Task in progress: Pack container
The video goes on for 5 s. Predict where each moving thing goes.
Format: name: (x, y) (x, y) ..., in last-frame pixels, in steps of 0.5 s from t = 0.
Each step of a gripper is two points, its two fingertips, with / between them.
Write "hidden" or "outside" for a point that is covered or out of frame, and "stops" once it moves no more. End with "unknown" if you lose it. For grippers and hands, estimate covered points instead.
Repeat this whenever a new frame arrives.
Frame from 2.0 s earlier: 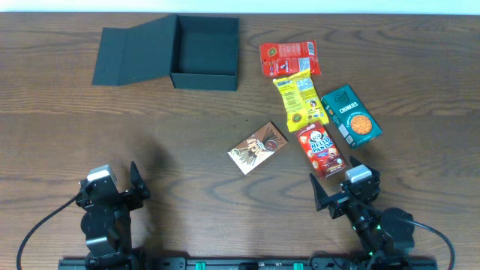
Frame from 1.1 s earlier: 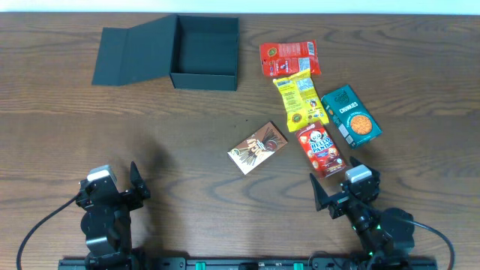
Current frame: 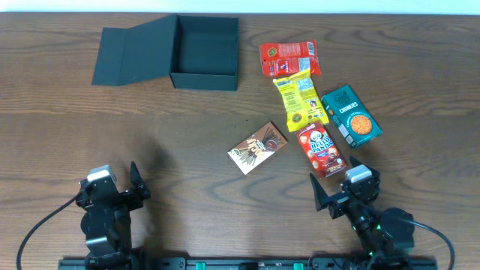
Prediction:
dark green box with hinged lid: (174, 53) (174, 53) (174, 53) (174, 53) (174, 53) (174, 53) (174, 53) (174, 53) (174, 54) (173, 58) (172, 69)
robot's left gripper: (95, 175)/(133, 164) (107, 170)/(141, 160) (151, 169)/(168, 161) (140, 159)/(161, 147) (163, 92)/(189, 74) (203, 78)/(222, 53) (198, 95)/(214, 67) (188, 102)/(198, 71) (190, 102)/(198, 74) (182, 110)/(192, 88) (159, 118)/(176, 104)

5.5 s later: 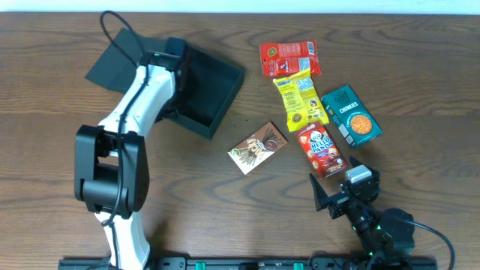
dark green box with hinged lid: (171, 80) (172, 82) (174, 84) (197, 87) (210, 84) (214, 83) (217, 86) (220, 88) stops
brown and white chocolate stick box: (257, 148) (257, 148) (257, 148) (257, 148) (257, 148) (259, 149) (261, 154) (263, 157) (266, 158) stops
robot's left gripper: (158, 116)/(173, 110) (165, 115)/(178, 112) (172, 122)/(182, 119) (178, 127)/(185, 127) (178, 116)/(186, 118) (175, 109)/(182, 113) (169, 104)/(186, 114) (181, 124)/(192, 126) (175, 125)/(200, 127) (164, 65)/(199, 63) (121, 42)/(156, 33)

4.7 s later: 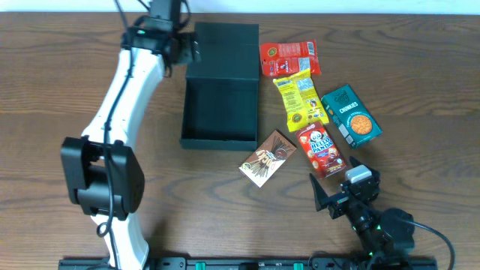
teal Chunkies cookie box: (351, 116) (351, 116) (351, 116) (351, 116) (351, 116) (351, 116) (351, 116) (351, 116) (350, 116) (350, 116) (344, 108)
robot's left gripper: (154, 52)/(188, 47) (113, 43)/(147, 33) (114, 44)/(148, 33) (115, 43)/(149, 32) (115, 43)/(149, 33) (115, 50)/(149, 40) (115, 52)/(149, 42) stops
robot's right gripper: (312, 174)/(349, 158) (313, 171)/(350, 155) (340, 153)/(377, 138) (372, 114)/(414, 122) (372, 68)/(415, 68) (352, 88)/(387, 83) (343, 118)/(374, 111) (341, 118)/(372, 107) (340, 122)/(370, 112) (338, 118)/(362, 110) (335, 115)/(359, 109)

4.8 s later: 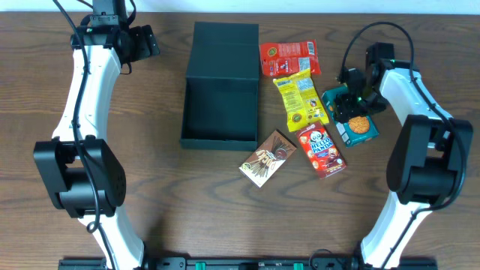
teal Chunkies cookie box: (349, 116) (336, 97) (322, 78) (287, 80) (239, 96) (235, 114) stops
robot's left gripper: (116, 54)/(150, 44) (115, 54)/(149, 44) (114, 56)/(148, 46) (82, 72)/(116, 58) (71, 77)/(105, 62) stops
robot's right gripper: (336, 117)/(360, 110) (336, 105)/(358, 99) (322, 75)/(346, 65) (246, 94)/(269, 81) (225, 94)/(250, 95) (218, 107)/(254, 111) (227, 101)/(257, 104) (224, 100)/(224, 100) (222, 110)/(222, 110) (215, 112)/(215, 112) (222, 110)/(222, 110)

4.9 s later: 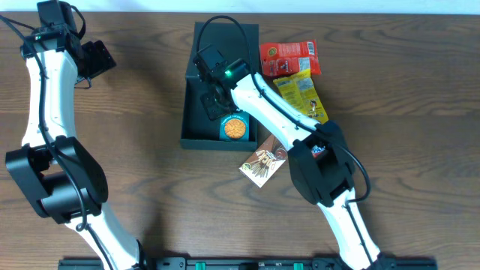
brown and white chocolate stick box: (268, 158) (268, 158) (268, 158) (268, 158) (268, 158) (268, 158) (268, 158) (268, 158) (269, 157) (274, 150) (273, 124)
robot's right gripper: (220, 109)/(220, 109) (225, 111)/(225, 111) (260, 81)/(260, 81) (289, 114)/(289, 114) (287, 147)/(287, 147) (260, 145)/(291, 160) (258, 146)/(288, 164) (258, 147)/(288, 166) (260, 150)/(283, 165) (267, 151)/(285, 161) (270, 119)/(289, 124)

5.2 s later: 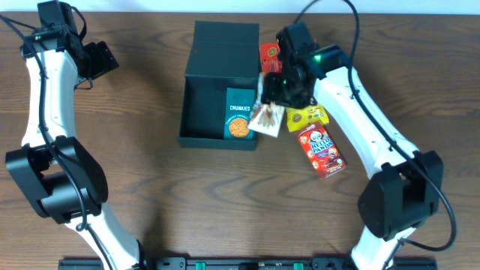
brown and white chocolate stick box: (269, 106) (249, 104) (240, 110) (233, 113) (231, 113) (231, 113) (231, 113) (231, 113) (229, 113) (221, 114) (212, 115)
robot's right gripper: (261, 96)/(281, 100) (239, 106)/(258, 105) (233, 103)/(255, 102) (233, 104)/(256, 102) (214, 100)/(214, 100) (208, 110)/(208, 110) (249, 101)/(249, 101) (248, 109)/(248, 109) (245, 112)/(245, 112) (234, 115)/(234, 115) (237, 108)/(237, 108)

